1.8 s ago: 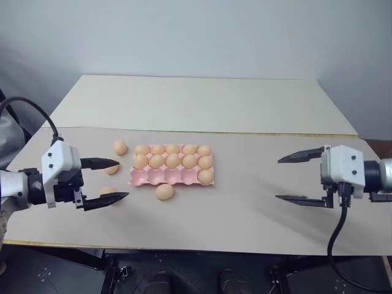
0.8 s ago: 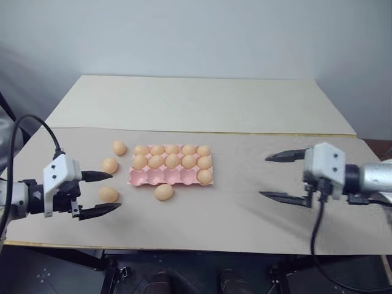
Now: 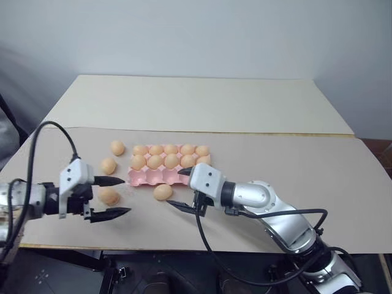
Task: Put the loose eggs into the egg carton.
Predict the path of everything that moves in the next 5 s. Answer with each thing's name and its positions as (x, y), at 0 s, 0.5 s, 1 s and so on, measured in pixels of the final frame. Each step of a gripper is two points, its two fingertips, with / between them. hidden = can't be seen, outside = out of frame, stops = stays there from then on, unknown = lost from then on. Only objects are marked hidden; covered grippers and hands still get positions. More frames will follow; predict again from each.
pink egg carton: (170, 165) (169, 165) (172, 162) (174, 160) stops
brown egg: (162, 192) (162, 191) (161, 189) (160, 188) (158, 192) (163, 184) (184, 160) (192, 162) (191, 170) stops
left gripper: (126, 181)/(132, 209) (144, 182)/(152, 207) (155, 180)/(164, 202) (159, 179)/(168, 198) (158, 185)/(167, 200) (163, 177)/(171, 190) (184, 154)/(191, 167) (191, 155)/(198, 170) (196, 153)/(199, 173) (140, 159)/(146, 181) (97, 171)/(108, 194)
right gripper: (177, 172)/(165, 200) (203, 164)/(193, 194) (215, 161)/(205, 191) (215, 160)/(205, 190) (215, 160)/(205, 190) (223, 160)/(213, 191) (238, 159)/(227, 190) (245, 160)/(230, 189) (246, 159)/(230, 188) (244, 162)/(233, 195) (245, 178)/(246, 218)

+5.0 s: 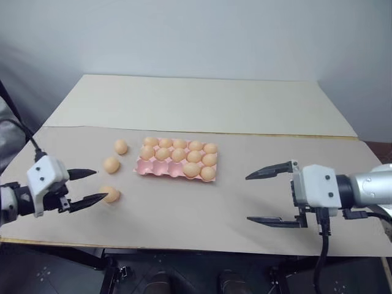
brown egg: (110, 194) (111, 194) (113, 192) (115, 190) (127, 181) (159, 161) (172, 163) (174, 167) stops
left gripper: (97, 171)/(108, 194) (99, 175)/(110, 191) (109, 177)/(119, 192) (119, 179)/(127, 193) (137, 173)/(143, 186) (170, 153)/(175, 167) (180, 148)/(184, 169) (170, 145)/(175, 170) (137, 145)/(148, 169) (107, 146)/(125, 164) (101, 150)/(122, 162)
right gripper: (245, 178)/(246, 218) (241, 173)/(240, 210) (242, 170)/(239, 207) (243, 167)/(238, 204) (243, 165)/(236, 202) (241, 162)/(232, 198) (241, 161)/(231, 197) (242, 161)/(231, 196) (240, 163)/(231, 199) (235, 169)/(231, 206) (235, 171)/(231, 208)

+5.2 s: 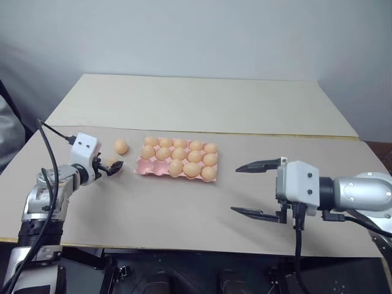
brown egg: (111, 165) (114, 164) (108, 162) (137, 151) (151, 154) (159, 167) stops
left gripper: (103, 153)/(123, 162) (112, 157)/(127, 163) (109, 154)/(123, 162) (148, 143)/(153, 154) (161, 148)/(165, 159) (157, 143)/(164, 166) (135, 139)/(146, 160) (104, 138)/(123, 156) (94, 134)/(116, 146) (115, 138)/(133, 140) (117, 139)/(133, 142)
right gripper: (235, 171)/(230, 208) (238, 169)/(232, 205) (239, 167)/(233, 203) (239, 167)/(232, 203) (245, 167)/(235, 202) (246, 164)/(235, 199) (244, 163)/(233, 198) (240, 163)/(231, 198) (237, 164)/(229, 198) (239, 164)/(230, 197) (240, 164)/(230, 197)

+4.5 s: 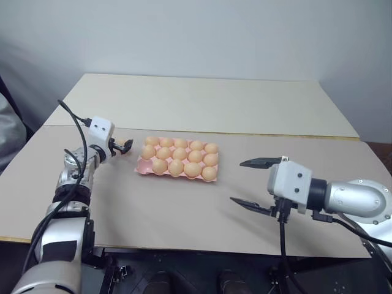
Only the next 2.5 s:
brown egg: (122, 146) (123, 146) (124, 145) (126, 146) (135, 155) (143, 164)
left gripper: (115, 138)/(133, 140) (117, 139)/(133, 142) (119, 140)/(134, 144) (122, 140)/(137, 146) (132, 142)/(144, 154) (142, 144)/(152, 162)

